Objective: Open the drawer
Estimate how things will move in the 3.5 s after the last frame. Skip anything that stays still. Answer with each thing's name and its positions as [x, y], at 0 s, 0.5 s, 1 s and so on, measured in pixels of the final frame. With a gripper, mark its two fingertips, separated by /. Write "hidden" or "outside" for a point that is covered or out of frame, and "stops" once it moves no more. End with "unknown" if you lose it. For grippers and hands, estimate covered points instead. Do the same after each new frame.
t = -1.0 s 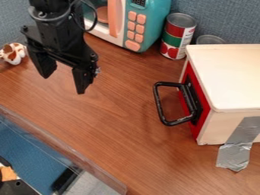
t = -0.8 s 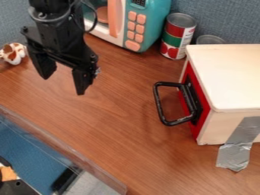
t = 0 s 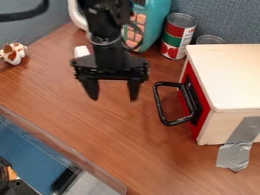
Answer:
wooden drawer with red front and black handle: [230, 100] [230, 100] [230, 100] [229, 100] [214, 100] [194, 101] [180, 102] [166, 103]
blue toy berry cluster: hidden hidden hidden hidden hidden [186, 93] [172, 94] [158, 95]
light blue cloth: hidden hidden hidden hidden hidden [200, 95] [187, 96] [173, 97]
black robot gripper: [95, 100]/[133, 101] [122, 98]/[158, 96] [137, 110]/[171, 108] [144, 117]/[163, 116] [138, 113]/[145, 113] [118, 114]/[126, 114] [103, 116]/[111, 116] [88, 118]/[96, 118]

